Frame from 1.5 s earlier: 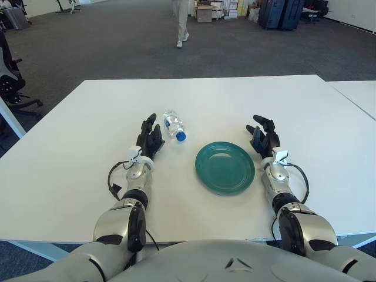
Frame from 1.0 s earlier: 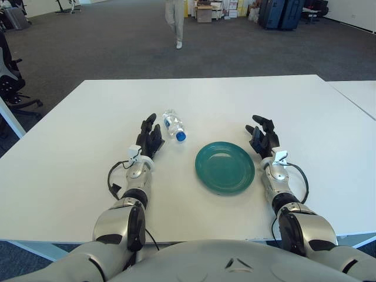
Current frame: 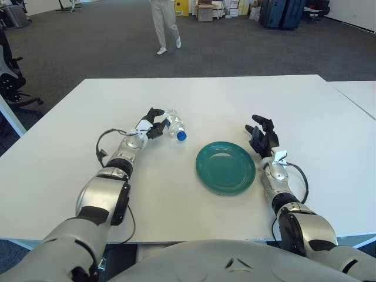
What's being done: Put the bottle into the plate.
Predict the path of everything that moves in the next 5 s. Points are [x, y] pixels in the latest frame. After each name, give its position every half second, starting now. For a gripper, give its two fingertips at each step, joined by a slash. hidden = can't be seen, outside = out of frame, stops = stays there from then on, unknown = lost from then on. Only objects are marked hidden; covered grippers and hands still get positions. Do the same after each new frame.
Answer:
left gripper: [166, 120]/[163, 112] [167, 125]/[171, 107] [169, 129]/[179, 102] [172, 131]/[186, 102] [172, 131]/[186, 101] [172, 131]/[186, 101] [172, 132]/[186, 102] [170, 133]/[187, 104] [169, 133]/[188, 106] stops

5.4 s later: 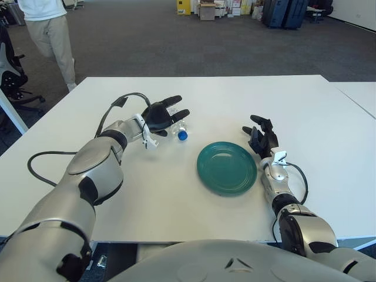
clear plastic bottle with blue cap: [175, 125] [173, 124] [173, 124] [172, 123] [167, 127] [162, 128] [158, 129] [158, 129] [158, 128] [159, 126] [163, 121]
left gripper: [166, 135]/[189, 112] [167, 140]/[187, 122] [169, 144]/[187, 126] [170, 143]/[188, 125] [171, 143]/[186, 129] [172, 141]/[183, 134] [173, 139]/[181, 138] [173, 140]/[181, 138] [173, 138]/[181, 137] [174, 133]/[182, 132] [177, 117]/[185, 115]

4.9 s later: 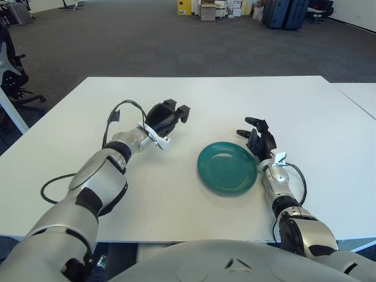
clear plastic bottle with blue cap: [161, 123] [171, 114] [173, 114] stops
left gripper: [176, 122]/[184, 121] [182, 99]/[192, 93] [181, 95]/[191, 90] [180, 95]/[190, 89] [180, 96]/[189, 89] [182, 97]/[188, 86] [187, 105]/[184, 72] [188, 106]/[182, 69] [188, 107]/[180, 72] [186, 108]/[175, 83] [185, 110]/[172, 94]

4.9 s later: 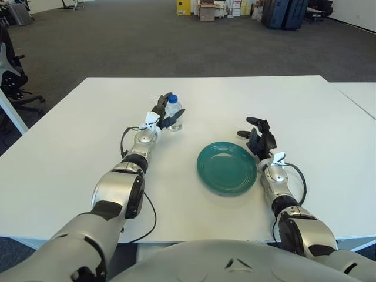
clear plastic bottle with blue cap: [174, 114] [176, 114] [177, 114] [178, 115] [178, 115] [181, 115] [184, 117] [187, 119] [188, 120] stops
left gripper: [184, 109]/[172, 93] [185, 111]/[173, 95] [186, 112]/[173, 97] [185, 113]/[174, 98] [186, 113]/[174, 98] [189, 114]/[176, 98] [193, 120]/[179, 104] [196, 126]/[180, 109] [197, 127]/[181, 111] stops
right gripper: [237, 133]/[247, 119] [238, 133]/[246, 120] [238, 133]/[246, 120] [237, 134]/[244, 121] [237, 134]/[243, 122] [237, 134]/[242, 124] stops

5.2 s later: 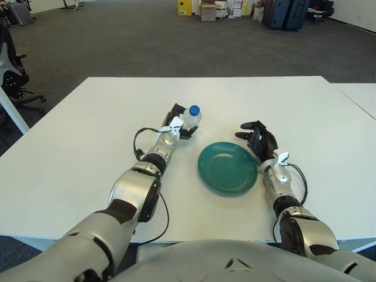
clear plastic bottle with blue cap: [191, 119] [192, 120] [194, 120] [196, 121] [199, 124] [202, 136] [207, 147] [210, 151] [209, 147] [209, 144] [208, 142]
green plate: [226, 168] [226, 168] [226, 168] [226, 168] [226, 168] [228, 168] [230, 171] [231, 175] stops
left gripper: [197, 126]/[187, 110] [197, 128]/[191, 110] [197, 129]/[194, 110] [198, 131]/[199, 111] [198, 135]/[203, 114] [198, 148]/[209, 126] [199, 157]/[215, 137] [201, 158]/[221, 141] [201, 153]/[221, 140] [201, 148]/[221, 138] [200, 146]/[221, 136]
right gripper: [236, 135]/[241, 126] [236, 135]/[241, 126] [236, 134]/[242, 126] [236, 134]/[242, 125] [237, 134]/[243, 124] [237, 134]/[243, 124] [238, 133]/[245, 123] [238, 133]/[246, 122] stops

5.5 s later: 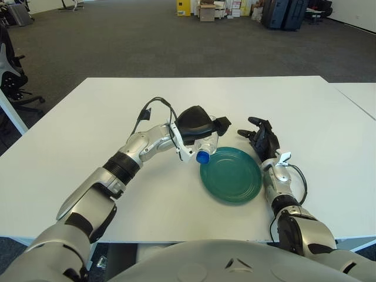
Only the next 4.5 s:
clear plastic bottle with blue cap: [207, 139] [211, 141] [214, 144] [217, 149] [219, 152] [223, 156] [227, 164] [228, 177] [230, 184] [234, 183]
green plate: [231, 175] [231, 175] [231, 175] [231, 175] [230, 175] [229, 175] [228, 176] [225, 177] stops
left gripper: [200, 143]/[220, 135] [202, 145]/[224, 137] [205, 147]/[228, 141] [207, 151]/[231, 144] [209, 154]/[233, 147] [211, 158]/[237, 149] [216, 162]/[243, 149] [220, 164]/[246, 141] [222, 165]/[249, 136] [222, 159]/[249, 132]
right gripper: [238, 132]/[248, 119] [240, 131]/[249, 119] [242, 130]/[250, 119] [245, 127]/[250, 119] [247, 125]/[249, 119] [244, 127]/[248, 119] [241, 127]/[246, 117] [241, 124]/[243, 112] [242, 122]/[243, 110] [244, 126]/[247, 115]

